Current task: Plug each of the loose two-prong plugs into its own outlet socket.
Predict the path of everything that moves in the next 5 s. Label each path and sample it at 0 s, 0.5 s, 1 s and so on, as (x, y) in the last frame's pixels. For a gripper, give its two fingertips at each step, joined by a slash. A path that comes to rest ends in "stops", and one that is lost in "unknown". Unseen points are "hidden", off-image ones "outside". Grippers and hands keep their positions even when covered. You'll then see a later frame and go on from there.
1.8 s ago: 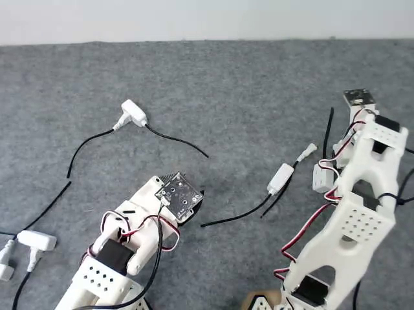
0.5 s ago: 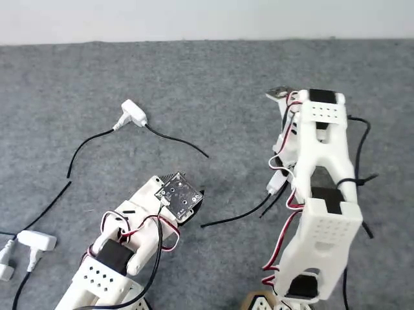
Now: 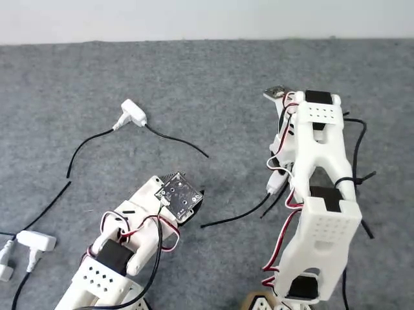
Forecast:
white outlet socket with black cord: (279, 179) (270, 181) (272, 184) (275, 187) (273, 184) (268, 176) (263, 169) (261, 166) stops
right gripper: (287, 174)/(307, 163) (272, 177)/(293, 165) (277, 184)/(298, 170) (282, 190)/(302, 176) (281, 189)/(302, 174) (277, 181)/(297, 167) (273, 174)/(293, 161) (281, 170)/(301, 158) (298, 169)/(318, 157) (315, 168)/(334, 156) (320, 168)/(339, 157)

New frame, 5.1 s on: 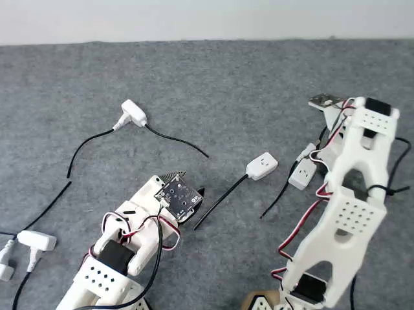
white two-prong plug with black cord: (307, 153) (307, 153) (307, 153) (299, 149) stops
left gripper: (186, 172)/(205, 187) (186, 172)/(205, 187) (186, 172)/(205, 187) (186, 172)/(205, 187) (188, 164)/(209, 181) (193, 153)/(217, 174) (204, 162)/(225, 189) (197, 151)/(223, 177) (193, 146)/(221, 172) (191, 155)/(221, 185) (204, 176)/(228, 210)
right gripper: (320, 168)/(338, 157) (322, 167)/(339, 158) (326, 165)/(336, 159) (321, 157)/(330, 150) (311, 130)/(320, 123) (279, 136)/(289, 129) (226, 193)/(233, 183) (220, 201)/(227, 189) stops

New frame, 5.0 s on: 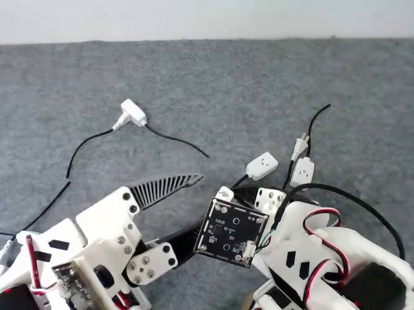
white two-prong plug with black cord: (224, 197) (222, 224) (219, 250) (218, 256) stops
left gripper: (204, 176)/(228, 210) (202, 167)/(227, 197) (200, 158)/(225, 184) (194, 158)/(217, 179) (177, 154)/(199, 169) (161, 148)/(184, 160) (148, 142)/(172, 152) (140, 135)/(166, 144) (127, 134)/(154, 139) (112, 131)/(139, 133) (103, 129)/(130, 129)
right gripper: (221, 201)/(228, 189) (220, 204)/(226, 193) (219, 206)/(224, 196) (222, 196)/(227, 188) (225, 195)/(233, 186) (217, 218)/(229, 208) (206, 226)/(223, 215) (206, 233)/(225, 222) (206, 239)/(225, 228) (205, 245)/(224, 236) (205, 247)/(225, 240)

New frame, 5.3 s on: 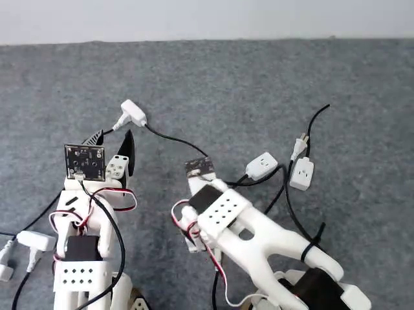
left gripper: (103, 129)/(130, 129) (102, 126)/(129, 126) (102, 126)/(129, 126) (102, 126)/(129, 126) (108, 127)/(135, 128) (120, 128)/(147, 131) (131, 130)/(158, 135) (166, 146)/(190, 160) (177, 147)/(200, 165) stops
right gripper: (207, 245)/(228, 240) (209, 249)/(230, 243) (209, 253)/(229, 248) (214, 255)/(228, 251) (225, 238)/(236, 234) (240, 210)/(250, 203) (255, 181)/(264, 172) (222, 183)/(230, 174) (217, 183)/(224, 174) (210, 182)/(217, 172) (204, 183)/(211, 174)

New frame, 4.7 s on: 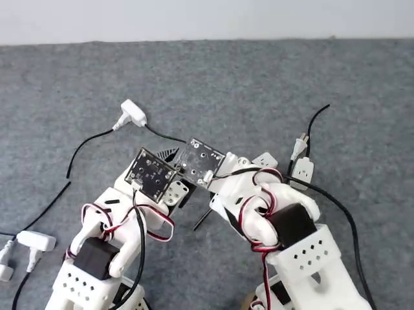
left gripper: (179, 148)/(202, 167) (179, 149)/(202, 168) (179, 150)/(203, 170) (178, 152)/(202, 174) (176, 158)/(202, 180) (177, 160)/(203, 181) (176, 158)/(202, 180) (180, 166)/(206, 190) (182, 174)/(210, 200) (181, 174)/(209, 200) (177, 168)/(204, 191)
right gripper: (207, 181)/(214, 172) (204, 183)/(211, 174) (204, 183)/(211, 174) (203, 183)/(211, 174) (202, 184)/(209, 175) (197, 188)/(204, 178) stops

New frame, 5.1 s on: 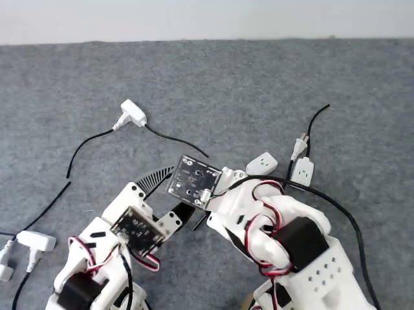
left gripper: (176, 166)/(202, 189) (179, 166)/(204, 188) (181, 166)/(206, 189) (169, 157)/(194, 173) (159, 150)/(184, 161) (159, 150)/(184, 160) (159, 150)/(184, 160) (159, 150)/(184, 160) (164, 154)/(190, 164) (167, 153)/(191, 165) (170, 155)/(194, 167)
right gripper: (195, 187)/(201, 177) (200, 192)/(207, 181) (202, 193)/(209, 183) (224, 177)/(233, 168) (248, 160)/(258, 152) (265, 158)/(274, 150) (274, 164)/(283, 155) (278, 160)/(286, 152) (256, 159)/(264, 150) (220, 170)/(227, 161) (197, 188)/(204, 178)

